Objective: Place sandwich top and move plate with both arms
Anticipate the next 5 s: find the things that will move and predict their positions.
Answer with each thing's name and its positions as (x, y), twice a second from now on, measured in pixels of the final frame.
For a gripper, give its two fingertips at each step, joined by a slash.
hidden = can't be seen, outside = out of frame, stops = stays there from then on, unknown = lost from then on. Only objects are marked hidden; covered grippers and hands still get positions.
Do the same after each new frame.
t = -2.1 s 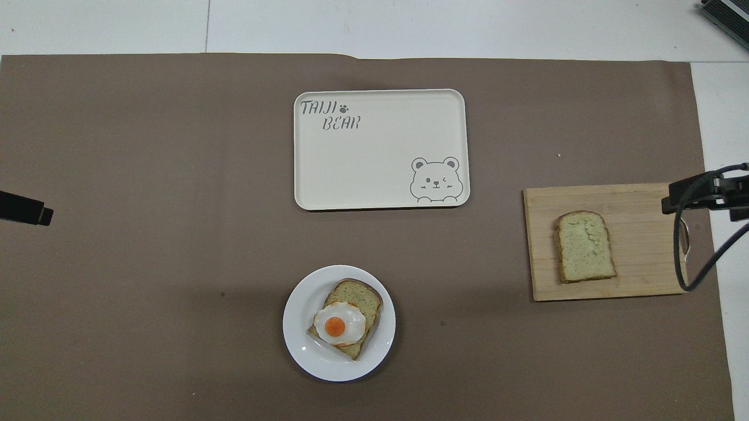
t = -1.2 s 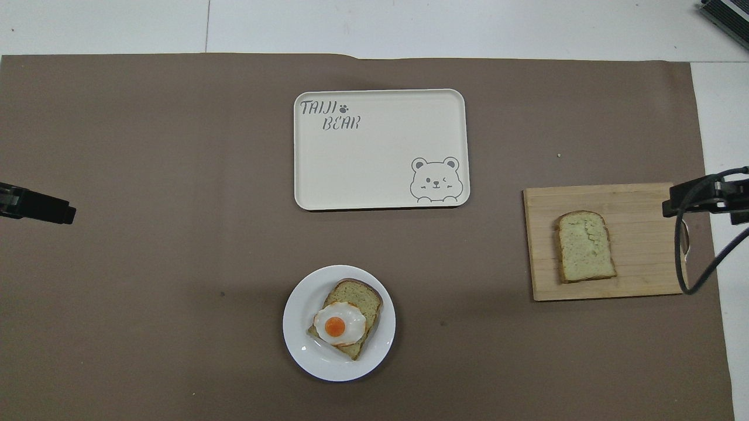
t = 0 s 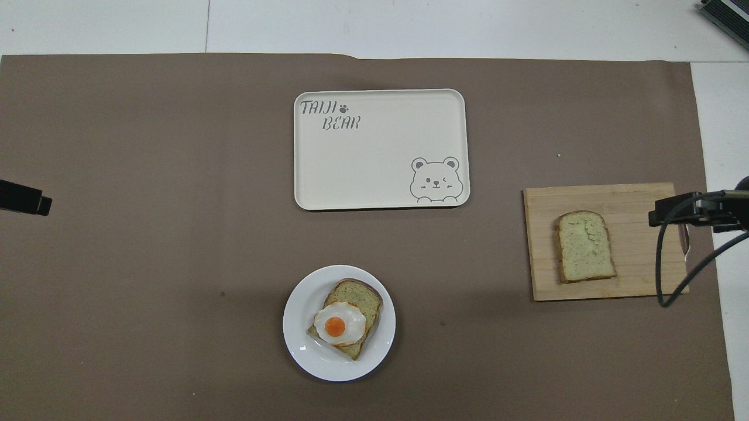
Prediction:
plain bread slice: (585, 247) (585, 247) (585, 247) (585, 247) (585, 247) (588, 247) (591, 245) (560, 241) (498, 249) (437, 267) (372, 289)
robot's left gripper: (42, 206)/outside (42, 208)/outside (43, 208)/outside (55, 209)/outside (55, 212)/outside (118, 223)/(71, 218) (177, 244)/(144, 240) (223, 276)/(201, 271) (266, 296)/(249, 292) (279, 310)/(266, 307) (281, 312)/(267, 309)
robot's right gripper: (714, 225)/(654, 219) (685, 225)/(634, 227) (654, 223)/(611, 228) (634, 232)/(606, 235) (620, 240)/(601, 242) (606, 241)/(603, 241) (622, 236)/(620, 236) (594, 234)/(592, 234) (514, 242)/(512, 242) (461, 262)/(459, 262) (398, 287)/(396, 286)

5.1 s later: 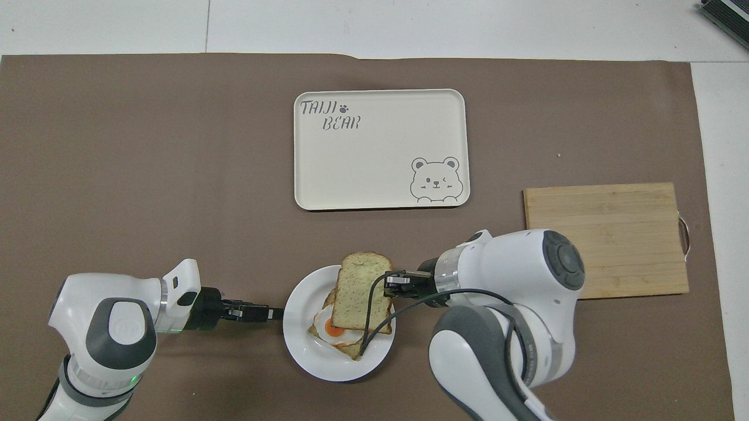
plain bread slice: (363, 292) (345, 307) (337, 306) (337, 306) (339, 301) (339, 292) (342, 203) (357, 149) (372, 124) (374, 118) (370, 117)
round white plate: (339, 323) (339, 323) (339, 323) (339, 323) (339, 318) (339, 311) (346, 225) (360, 169) (374, 144) stops
bread slice with fried egg: (345, 319) (345, 319) (345, 319) (345, 319) (346, 314) (346, 306) (351, 217) (364, 161) (378, 136) (380, 131) (377, 130)
robot's left gripper: (281, 312)/(267, 309) (281, 312)/(267, 309) (281, 312)/(267, 309) (286, 311)/(275, 309) (297, 313)/(294, 313) (296, 303)/(294, 303) (299, 225)/(299, 226) (316, 173)/(315, 174) (336, 147)/(335, 148) (336, 141)/(335, 143) (322, 126)/(311, 132)
robot's right gripper: (389, 292)/(387, 291) (378, 310)/(376, 310) (372, 305)/(353, 298) (414, 276)/(375, 265) (504, 234)/(457, 227) (629, 214)/(572, 218) (724, 214)/(662, 216) (719, 214)/(656, 214) stops

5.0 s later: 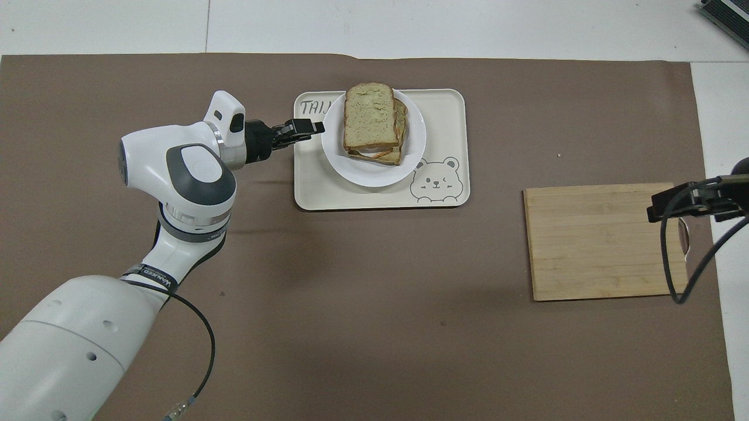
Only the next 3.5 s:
robot's left gripper: (322, 126)/(311, 132) (277, 106)/(246, 111) (199, 124)/(157, 118) (82, 155)/(20, 139) (34, 187)/outside (45, 204)/outside (39, 208)/outside (37, 210)/outside

